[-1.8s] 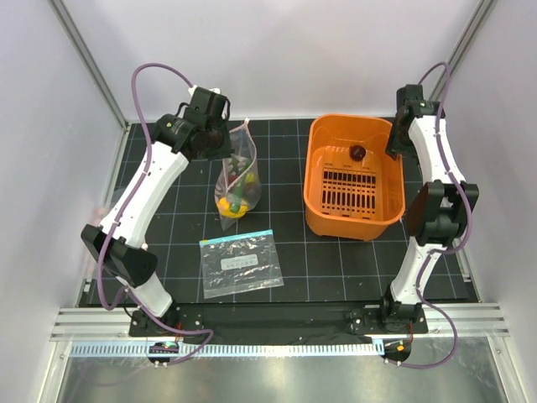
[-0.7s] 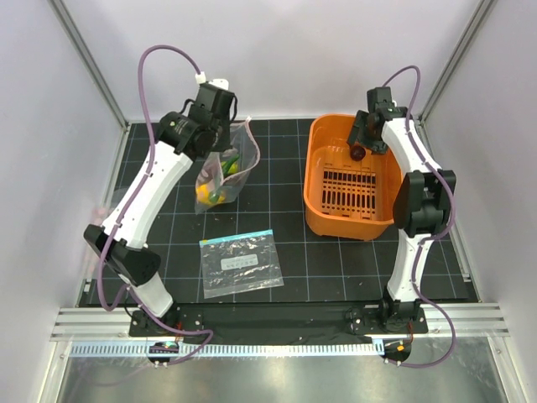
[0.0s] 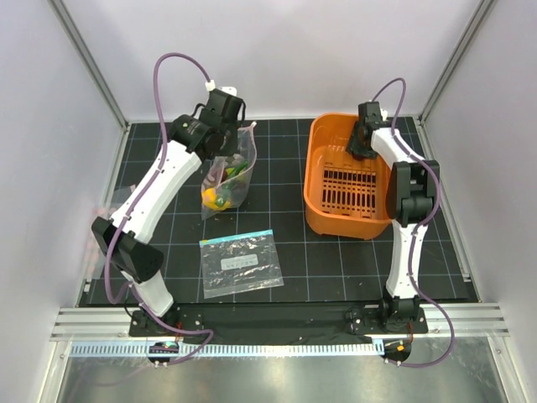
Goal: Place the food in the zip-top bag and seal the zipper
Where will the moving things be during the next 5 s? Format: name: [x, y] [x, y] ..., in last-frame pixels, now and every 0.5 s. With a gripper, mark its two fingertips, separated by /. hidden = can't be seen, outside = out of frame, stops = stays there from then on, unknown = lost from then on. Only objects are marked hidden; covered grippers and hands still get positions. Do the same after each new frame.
clear food bag with pink zipper: [230, 173] [231, 173] [234, 174] [254, 177] [246, 178] [250, 176] [250, 181] [249, 183] [249, 185] [254, 185] [256, 187]
dark red round fruit: [358, 153] [328, 135] [274, 136] [255, 160] [249, 198] [256, 198] [259, 203] [259, 206] [260, 205] [266, 205] [269, 204]
robot's left gripper: [228, 149]/[228, 149] [231, 150]/[231, 150] [234, 151]/[234, 151] [238, 148]/[238, 148] [241, 149]/[241, 149] [240, 149]/[240, 149] [243, 153]/[244, 153] [240, 158]/[255, 159] [243, 162]/[265, 165] [245, 163]/[266, 167] [257, 169]/[257, 169]
robot's right gripper: [352, 153]/[366, 157] [342, 141]/[358, 145] [271, 140]/[287, 139] [249, 156]/[264, 154] [256, 154]/[275, 152] [273, 158]/[284, 157] [274, 160]/[274, 160] [270, 161]/[270, 161] [261, 154]/[262, 154] [255, 150]/[256, 150] [248, 142]/[259, 145]

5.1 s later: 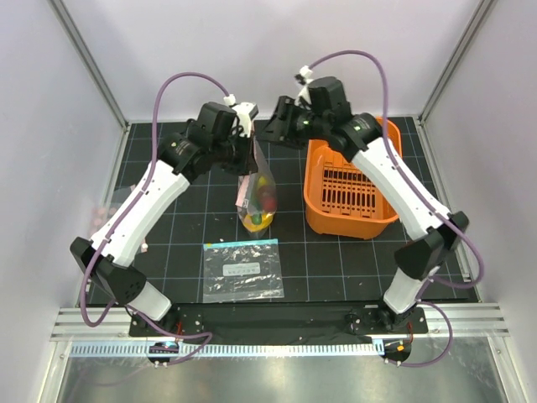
clear food bag with pink zipper: [256, 187] [267, 187] [266, 192] [274, 218] [267, 213] [270, 193] [261, 197] [271, 210] [266, 214] [264, 213] [263, 210]
dark red round fruit: [269, 204] [282, 208] [282, 223] [286, 252] [278, 249] [281, 221] [266, 222] [279, 239] [274, 240] [272, 239] [272, 236]
robot's left gripper: [257, 169]/[257, 169] [268, 167]/[268, 167] [270, 178]/[270, 178] [272, 198]/[272, 198] [271, 198]/[271, 198] [260, 173]/[266, 185] [258, 144]/[269, 157] [272, 150]/[276, 160] [281, 154]/[284, 165] [283, 160]/[286, 167] [283, 164]/[283, 164]
robot's right gripper: [260, 137]/[273, 141] [291, 127]/[303, 127] [295, 130]/[301, 118] [299, 143]/[293, 121] [282, 144]/[282, 144] [285, 144]/[285, 143] [277, 144]/[277, 144] [286, 165]/[286, 165] [282, 170]/[282, 170] [280, 169]/[281, 169] [279, 167]/[279, 167]

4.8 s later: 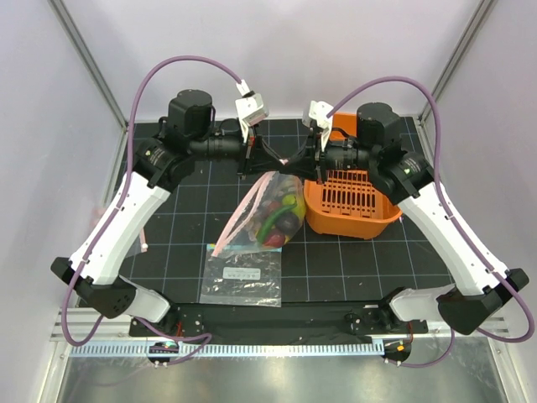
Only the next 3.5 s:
clear food bag with pink zipper: [266, 212] [258, 205] [258, 187] [266, 169] [262, 175] [256, 179] [242, 182] [238, 182]
dark red round fruit: [274, 238] [267, 230] [264, 214] [267, 199] [260, 205] [251, 209] [239, 212] [236, 213]
robot's left gripper: [284, 165]/[284, 165] [270, 162]/[270, 162] [242, 183]/[243, 184] [226, 194]/[226, 195] [220, 193]/[221, 194] [231, 174]/[233, 175] [217, 160]/[245, 170] [165, 190]/[193, 180]
robot's right gripper: [279, 168]/[279, 168] [270, 159]/[270, 159] [270, 136]/[270, 136] [282, 114]/[282, 114] [280, 119]/[280, 119] [275, 108]/[283, 104] [326, 103]/[354, 116] [359, 147]/[389, 165]

